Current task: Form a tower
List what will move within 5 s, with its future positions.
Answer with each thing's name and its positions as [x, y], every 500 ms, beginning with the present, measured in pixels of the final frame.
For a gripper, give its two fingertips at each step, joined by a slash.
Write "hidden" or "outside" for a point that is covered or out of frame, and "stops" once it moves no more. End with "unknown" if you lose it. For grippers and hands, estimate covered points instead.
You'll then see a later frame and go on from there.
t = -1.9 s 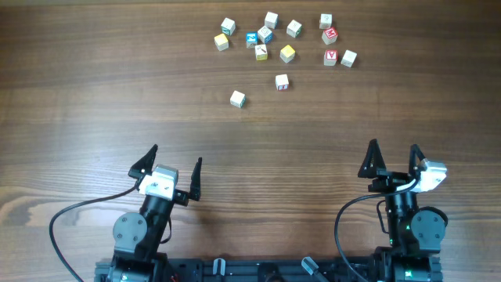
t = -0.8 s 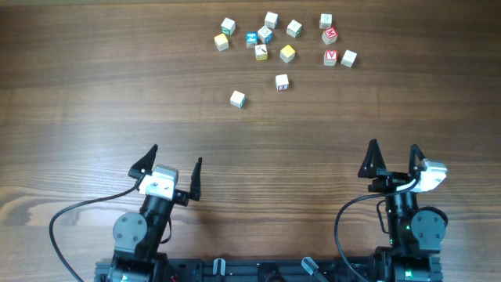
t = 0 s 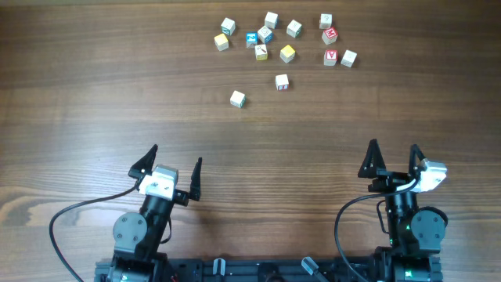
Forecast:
robot's left gripper: [158, 146]/[199, 158] [159, 147]/[197, 154] [159, 143]/[196, 151] [156, 46]/[203, 53] [218, 59]/[254, 72] [222, 96]/[253, 105] [226, 85]/[256, 95] [227, 98]/[234, 100] [203, 124]/[213, 123] [201, 143]/[210, 143] [198, 143]/[213, 143]

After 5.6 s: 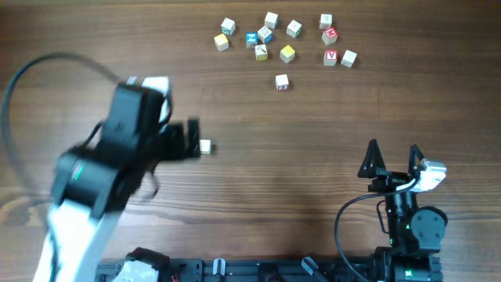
yellow-topped block: [287, 54] [287, 54] [287, 54] [287, 54] [287, 54] hidden hidden hidden hidden hidden [230, 136]
robot's left gripper: [151, 129]/[198, 127] [125, 174]/[175, 173] stops
robot's right gripper: [373, 140]/[412, 145] [373, 140]/[412, 145] [383, 135]/[372, 149] [361, 90]/[383, 104] [302, 46]/[335, 41] [274, 54]/[300, 43] [286, 39]/[295, 36] [225, 114]/[234, 113] [229, 129]/[238, 129] [220, 133]/[240, 133] [236, 90]/[272, 83]

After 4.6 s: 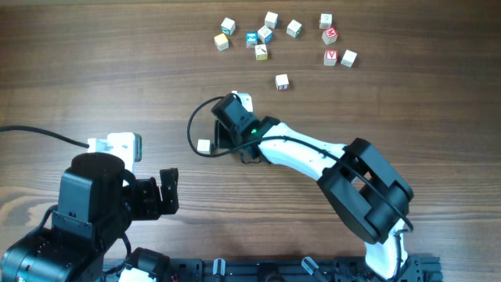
white picture block with yellow side: [261, 52] hidden hidden hidden [267, 68] hidden hidden hidden hidden hidden hidden
robot's left gripper: [125, 175]/[175, 173] [125, 175]/[175, 173] [125, 175]/[175, 173] [125, 175]/[175, 173] [125, 175]/[175, 173] [99, 150]/[150, 134] [42, 196]/[66, 147] [45, 194]/[69, 145] stops
robot's right gripper: [220, 131]/[242, 131] [245, 68]/[281, 61] [241, 45]/[271, 38] [254, 55]/[261, 53] [273, 61]/[283, 60] [219, 108]/[229, 107] [203, 133]/[212, 131] [205, 135]/[215, 135] [204, 138]/[214, 137] [202, 140]/[211, 139] [201, 141]/[210, 140]

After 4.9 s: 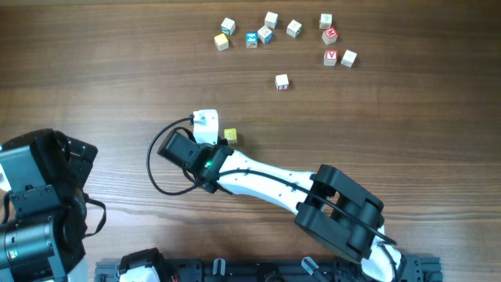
robot's right gripper: [201, 141]/[210, 140] [198, 143]/[215, 142] [182, 147]/[218, 144] [189, 151]/[216, 148] [195, 151]/[211, 149] [197, 151]/[210, 149] [189, 156]/[224, 149] [207, 116]/[247, 114] [223, 133]/[245, 131] [228, 134]/[238, 134] [206, 133]/[216, 133]

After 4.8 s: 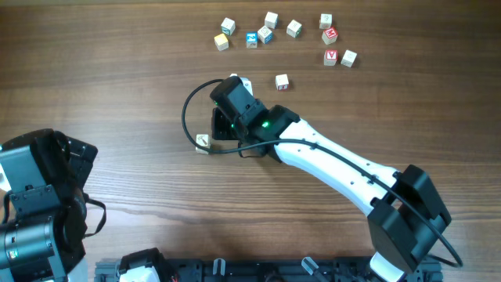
robot's left gripper: [45, 194]/[69, 145] [45, 194]/[69, 145] [45, 194]/[69, 145] [45, 194]/[69, 145] [49, 191]/[74, 143] [61, 169]/[89, 126] [166, 111]/[208, 110] [180, 122]/[219, 125] [185, 136]/[221, 138] [190, 143]/[216, 145] [193, 147]/[212, 149]
robot's right gripper: [216, 122]/[227, 122] [201, 134]/[212, 134] [200, 136]/[210, 136] [189, 135]/[217, 134] [252, 113]/[293, 122] [364, 127]/[397, 150] [427, 145]/[464, 180] [428, 150]/[467, 186] stops

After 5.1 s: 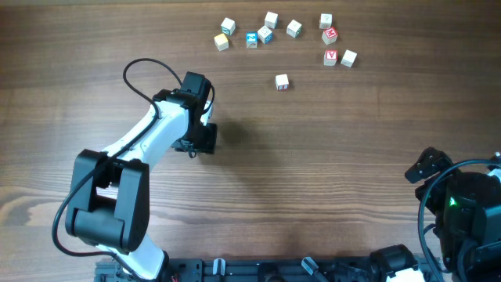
robot's left gripper: [194, 148]/[211, 149] [196, 148]/[208, 149] [196, 148]/[208, 149] [198, 148]/[207, 149] [180, 148]/[189, 148] [179, 143]/[189, 143] [178, 143]/[190, 145] [172, 142]/[196, 145] [161, 121]/[191, 125] [127, 169]/[177, 179] [129, 174]/[178, 185]

